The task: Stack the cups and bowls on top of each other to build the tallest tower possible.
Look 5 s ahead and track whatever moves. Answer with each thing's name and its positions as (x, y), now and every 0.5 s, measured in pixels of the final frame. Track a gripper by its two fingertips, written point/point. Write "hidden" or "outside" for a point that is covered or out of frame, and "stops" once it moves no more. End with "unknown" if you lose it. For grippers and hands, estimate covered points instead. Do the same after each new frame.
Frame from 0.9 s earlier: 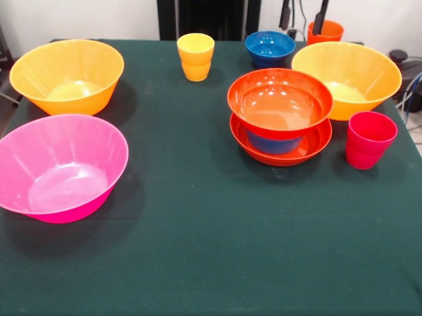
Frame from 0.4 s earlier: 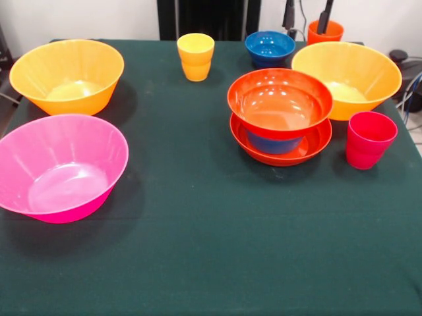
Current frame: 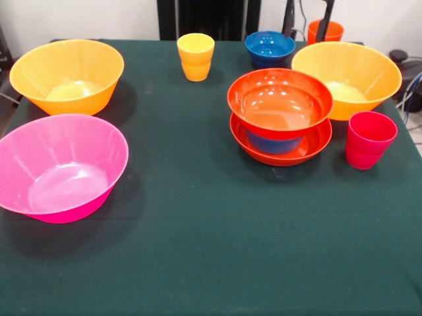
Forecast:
gripper: (319, 40)/(294, 35) (311, 58)/(287, 54) (306, 68)/(283, 64) (305, 69)/(283, 64) (307, 69)/(284, 64) (308, 73)/(285, 68) (308, 77)/(285, 73) (308, 77)/(285, 73) (314, 60)/(290, 56) (302, 36)/(278, 32) (228, 27)/(206, 22)

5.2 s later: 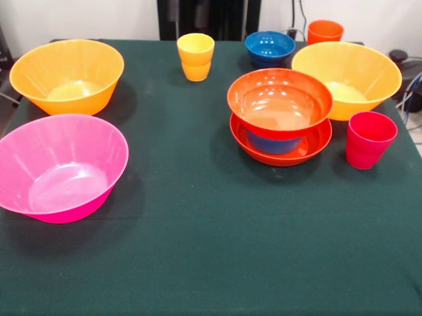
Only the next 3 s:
gripper: (190, 25)/(170, 20) (147, 24)/(129, 20) (151, 32)/(134, 29) (163, 41)/(146, 40) (161, 38)/(144, 38) (156, 35)/(138, 35) (144, 22)/(124, 20)

